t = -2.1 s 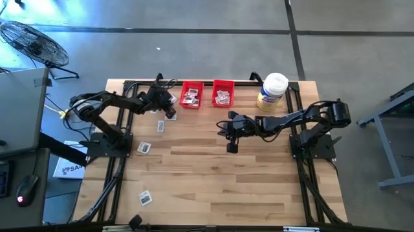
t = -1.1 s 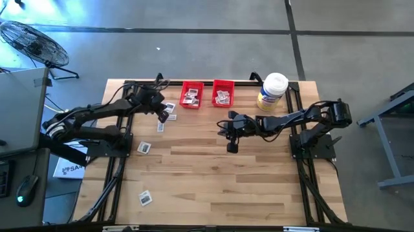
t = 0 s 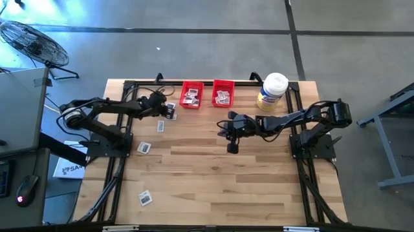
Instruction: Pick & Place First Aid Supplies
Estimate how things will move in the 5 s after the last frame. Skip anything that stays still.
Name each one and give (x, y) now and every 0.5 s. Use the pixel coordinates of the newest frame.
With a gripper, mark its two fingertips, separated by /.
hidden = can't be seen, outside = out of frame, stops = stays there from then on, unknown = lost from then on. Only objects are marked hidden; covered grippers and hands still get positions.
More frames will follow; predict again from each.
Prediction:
robot's left gripper: (164, 109)/(168, 110) (166, 111)/(166, 111) (167, 106)/(167, 106) (174, 90)/(174, 90) (176, 90)/(176, 90) (167, 93)/(170, 94) (171, 97)/(175, 99) (174, 96)/(177, 98) (175, 96)/(178, 99) (172, 96)/(172, 97) (171, 96)/(171, 96)

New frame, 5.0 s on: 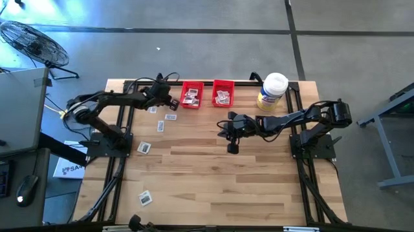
robot's left gripper: (171, 96)/(171, 96) (189, 92)/(189, 92) (195, 92)/(195, 92) (178, 86)/(182, 88) (148, 94)/(153, 94) (146, 97)/(151, 98) (145, 101)/(149, 102) (145, 99)/(148, 101) (142, 102)/(146, 104) (143, 102)/(146, 104) (148, 108)/(148, 108)

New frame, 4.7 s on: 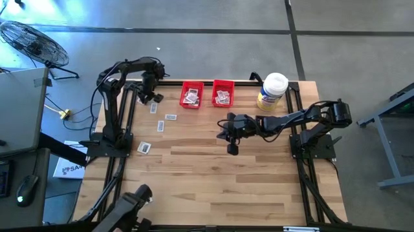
square white wipe packet: (143, 100) (146, 103) (147, 104) (147, 105) (147, 104) (155, 97) hidden hidden (191, 97) stops
robot's left gripper: (143, 103)/(145, 104) (149, 108)/(149, 108) (147, 103)/(150, 105) (148, 106)/(151, 108) (148, 105)/(149, 105) (157, 98)/(157, 98) (188, 97)/(188, 97) (190, 95)/(192, 97) (171, 112)/(174, 116) (145, 141)/(149, 144) (141, 133)/(144, 137)

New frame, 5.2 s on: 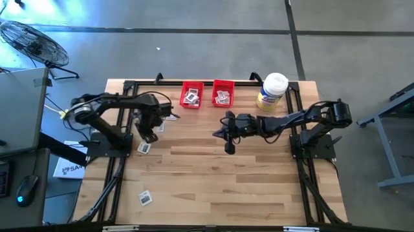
square white wipe packet: (144, 148) (144, 148) (147, 150) (161, 153) (162, 153) (163, 153) (163, 153) (163, 151) (164, 150) (162, 149) (160, 147)
robot's left gripper: (142, 135)/(144, 139) (141, 140)/(144, 143) (145, 147)/(147, 151) (162, 148)/(163, 152) (158, 145)/(156, 149) (162, 146)/(160, 150) (159, 147)/(159, 148) (164, 143)/(164, 143) (163, 142)/(163, 143) (163, 141)/(160, 146) (161, 142)/(158, 146)

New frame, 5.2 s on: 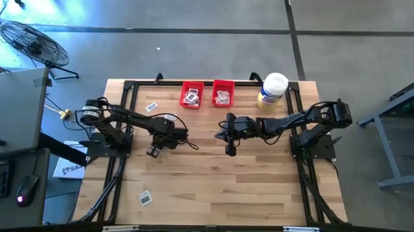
square white wipe packet: (159, 146) hidden hidden (195, 99) stops
robot's left gripper: (161, 143)/(159, 145) (162, 140)/(162, 140) (183, 116)/(183, 116) (191, 93)/(191, 93) (189, 93)/(190, 96) (187, 97)/(189, 100) (160, 139)/(162, 143) (145, 188)/(146, 193) (148, 207)/(148, 212) (151, 200)/(151, 205) (147, 201)/(147, 205)

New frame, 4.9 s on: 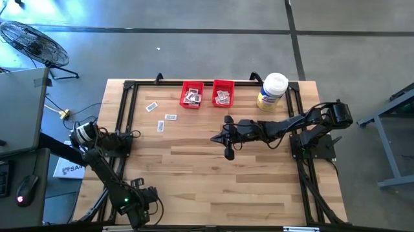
robot's left gripper: (147, 200)/(148, 205) (147, 200)/(147, 205) (146, 197)/(147, 202) (146, 197)/(146, 197) (162, 177)/(162, 177) (191, 134)/(191, 134) (199, 99)/(199, 99) (196, 96)/(196, 96) (195, 97)/(195, 97) (195, 90)/(196, 95) (182, 86)/(184, 91)

